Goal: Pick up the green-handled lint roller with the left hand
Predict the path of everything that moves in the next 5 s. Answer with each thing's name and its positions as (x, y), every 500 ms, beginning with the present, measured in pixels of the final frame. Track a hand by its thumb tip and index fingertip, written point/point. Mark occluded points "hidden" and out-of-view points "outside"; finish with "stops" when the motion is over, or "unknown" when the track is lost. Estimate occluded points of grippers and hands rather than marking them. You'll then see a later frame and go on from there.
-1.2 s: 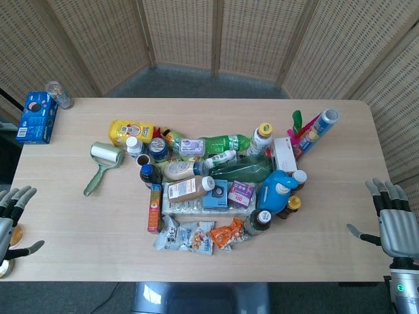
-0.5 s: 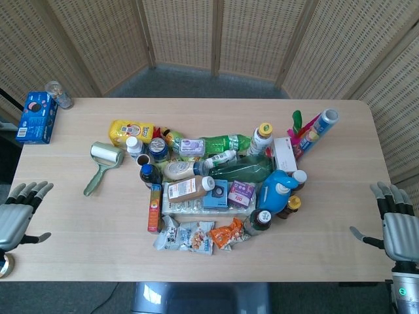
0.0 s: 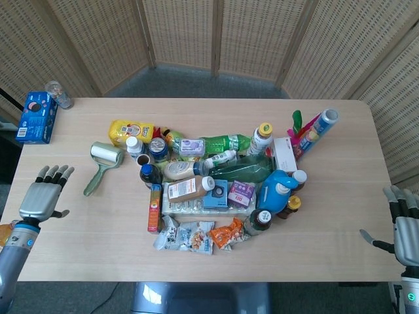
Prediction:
green-handled lint roller: (104, 165) (104, 165) (104, 165) (104, 165) (104, 165) (106, 166) (108, 171) (110, 179) (106, 177) (87, 160) (62, 140)
left hand: (69, 211)/(74, 168) (79, 195)/(87, 155) (83, 188)/(90, 148) (86, 182)/(92, 144) (92, 178)/(99, 140) (98, 179)/(107, 142) (101, 183)/(111, 146) (104, 188)/(115, 154) (101, 186)/(109, 153) (87, 172)/(89, 132) (66, 155)/(63, 105)
right hand: (360, 230)/(384, 188) (369, 233)/(395, 192) (373, 234)/(401, 193) (376, 234)/(406, 194) (379, 236)/(410, 195) (381, 237)/(413, 196) (382, 238)/(415, 197) (383, 238)/(417, 198) (383, 237)/(416, 197) (376, 236)/(407, 195) (369, 237)/(398, 195)

